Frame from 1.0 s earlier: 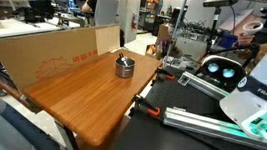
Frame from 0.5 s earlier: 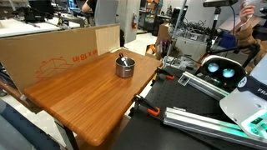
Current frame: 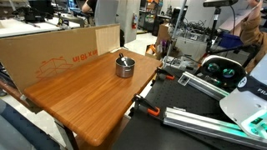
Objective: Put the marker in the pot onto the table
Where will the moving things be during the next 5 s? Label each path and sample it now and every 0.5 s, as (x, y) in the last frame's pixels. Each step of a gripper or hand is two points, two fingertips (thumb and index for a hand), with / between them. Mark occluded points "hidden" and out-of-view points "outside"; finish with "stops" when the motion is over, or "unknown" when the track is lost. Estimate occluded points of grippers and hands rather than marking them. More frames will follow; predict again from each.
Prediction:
black and white marker: (125, 62) (125, 62) (125, 62) (125, 62) (125, 62) (125, 62) (125, 62) (124, 62) (121, 61) (119, 59) (116, 45)
human hand holding a controller: (252, 0)/(259, 1) (247, 7)/(255, 9) (243, 15)/(252, 16) (227, 32)/(236, 34) (219, 43)/(227, 45) (218, 49)/(225, 51) (219, 51)/(225, 53) (219, 52)/(225, 54) (219, 52)/(225, 53) (218, 46)/(226, 48) (215, 40)/(222, 42)
gripper: outside outside outside (159, 21)/(145, 18) (138, 40)/(120, 39) (129, 47)/(112, 49) (126, 53)/(110, 56) (123, 56)/(111, 60) (119, 57)/(115, 58) (117, 56)/(114, 57) (114, 37)/(110, 37)

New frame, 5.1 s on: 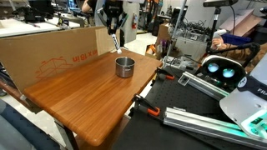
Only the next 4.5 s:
black and white marker: (116, 43) (126, 37) (128, 43) (130, 50) (132, 56) (136, 56) (138, 56) (138, 56) (136, 56) (133, 57)
human hand holding a controller: (214, 39)/(221, 42) (212, 49)/(219, 51) outside outside outside outside outside (219, 43)/(226, 45) (224, 41)/(231, 43) (228, 59)/(234, 60)
gripper: (114, 34)/(110, 34) (124, 29)/(121, 29) (129, 43)/(126, 44) (128, 50)/(125, 51) (129, 51)/(126, 53) (131, 48)/(123, 53) (131, 46)/(121, 52) (129, 38)/(117, 43) (134, 28)/(121, 29) (135, 28)/(122, 29)

